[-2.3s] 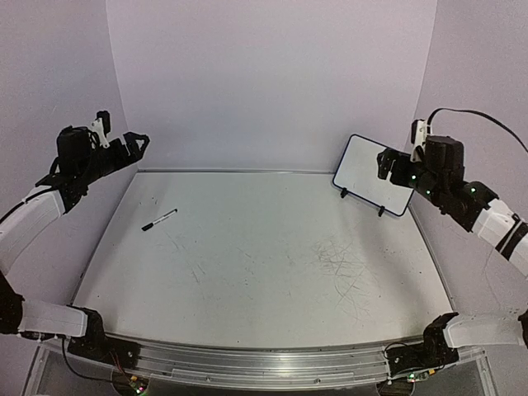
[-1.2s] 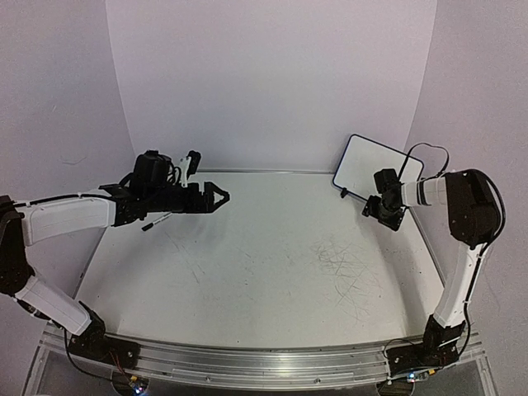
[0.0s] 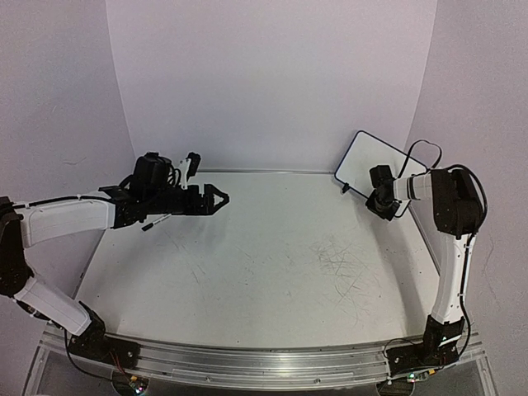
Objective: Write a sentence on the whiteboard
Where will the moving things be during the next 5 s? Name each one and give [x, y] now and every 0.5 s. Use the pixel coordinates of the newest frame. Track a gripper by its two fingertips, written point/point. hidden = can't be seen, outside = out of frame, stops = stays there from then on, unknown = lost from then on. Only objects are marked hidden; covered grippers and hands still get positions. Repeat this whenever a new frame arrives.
blue-framed whiteboard: [381, 173] [371, 175] [313, 199] [286, 222] stops
white marker pen: [162, 219] [162, 219] [162, 219] [162, 219] [162, 219] [162, 219] [162, 221] [162, 223] [216, 209] [266, 217] [273, 221]
dark blue marker cap: [148, 227] [148, 227] [148, 227] [148, 227] [148, 227] [148, 227] [152, 230] [157, 234] [206, 231] [249, 243] [258, 247]
robot's left gripper: [204, 202]/[228, 200] [202, 201]/[227, 199] [198, 200]/[224, 197] [179, 204]/[207, 199] [144, 197]/[173, 190] [149, 216]/[175, 219] [159, 221]/[172, 223] [161, 234]/[163, 234] [205, 185]/[207, 185] [262, 229]/[263, 231] [264, 228]/[268, 234]
robot's right gripper: [380, 210]/[383, 212] [376, 212]/[379, 213] [333, 233]/[336, 233] [316, 259]/[319, 258] [315, 259]/[332, 255] [317, 248]/[340, 243] [318, 244]/[338, 238] [309, 219]/[336, 214] [281, 195]/[305, 193] [266, 206]/[275, 206] [271, 207]/[272, 207]

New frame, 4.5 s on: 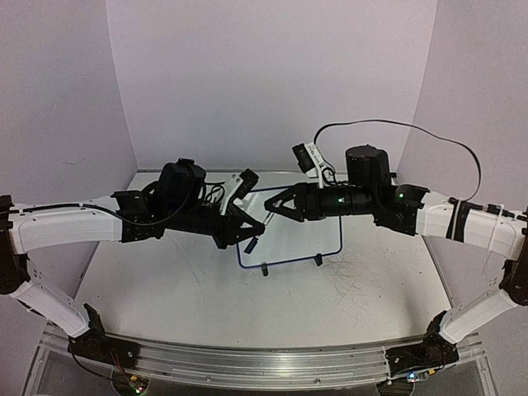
white marker pen: [268, 219] [274, 221] [282, 217] [290, 213] [290, 208] [284, 200] [285, 200] [285, 202] stops
dark blue marker cap: [251, 245] [258, 247] [264, 240] [269, 234] [268, 229] [260, 221] [261, 222] [261, 223] stops
robot's left gripper: [262, 229]/[263, 231] [264, 228]/[268, 234] [262, 227]/[267, 237] [272, 242]/[272, 249] [275, 240]/[275, 242] [266, 232]/[267, 234] [266, 233]/[266, 235] [267, 235]/[267, 237] stops
robot's right gripper: [266, 206]/[275, 206] [271, 207]/[272, 207] [283, 191]/[283, 191] [294, 192]/[294, 192] [295, 191]/[295, 191] [288, 213]/[294, 205] [274, 219]/[276, 214] [272, 208]/[272, 206] [269, 213]/[269, 210] [268, 214]/[268, 212] [268, 217]/[269, 217]

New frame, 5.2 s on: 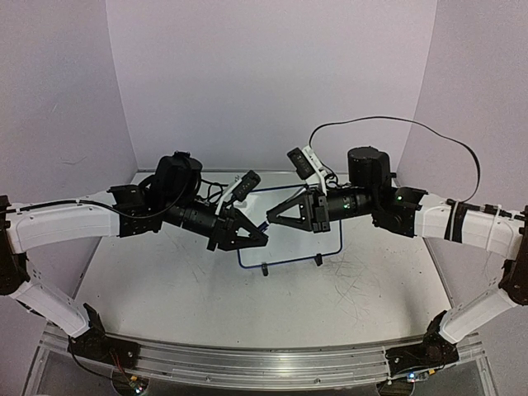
white marker pen: [285, 205] [286, 206] [319, 185] [365, 159] [373, 161] [381, 164] [382, 170] [386, 176] [386, 177] [330, 169] [283, 183]
dark blue marker cap: [262, 228] [262, 229] [250, 226] [225, 230] [205, 245] [185, 260] [180, 264] stops
robot's left gripper: [265, 239]/[266, 241] [265, 239]/[266, 242] [262, 237]/[263, 239] [206, 219]/[208, 220] [185, 256]/[188, 256] [178, 263]/[181, 263] [172, 262]/[184, 264] [165, 236]/[193, 238] [174, 222]/[204, 222] [205, 228]/[221, 230] [224, 232]/[231, 232]
robot's right gripper: [269, 218]/[269, 217] [269, 220]/[269, 219] [295, 199]/[295, 198] [358, 158]/[359, 158] [366, 162]/[367, 162] [370, 164]/[372, 164] [368, 174]/[370, 174] [373, 178]/[375, 178] [377, 178]/[379, 178] [314, 172]/[316, 171] [270, 186]/[272, 184]

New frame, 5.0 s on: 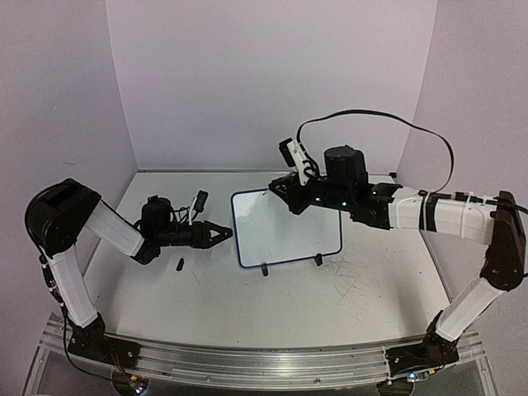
white marker pen: [284, 183] [276, 184] [270, 188] [266, 191] [264, 198] [265, 201] [265, 203] [266, 203] stops
robot's left gripper: [224, 232]/[231, 233] [237, 232]/[239, 232] [242, 235]/[242, 236] [242, 235]/[242, 235] [242, 234]/[242, 235] [244, 234]/[245, 235] stops
robot's right gripper: [271, 186]/[272, 185] [261, 191]/[262, 189] [256, 190]/[257, 188] [252, 193]/[253, 192] [250, 203]/[251, 202] [249, 204]/[251, 203] [250, 206]/[252, 205] [252, 206]/[253, 205] [251, 207]/[252, 205] [251, 207]/[253, 205] [256, 205]/[258, 204]

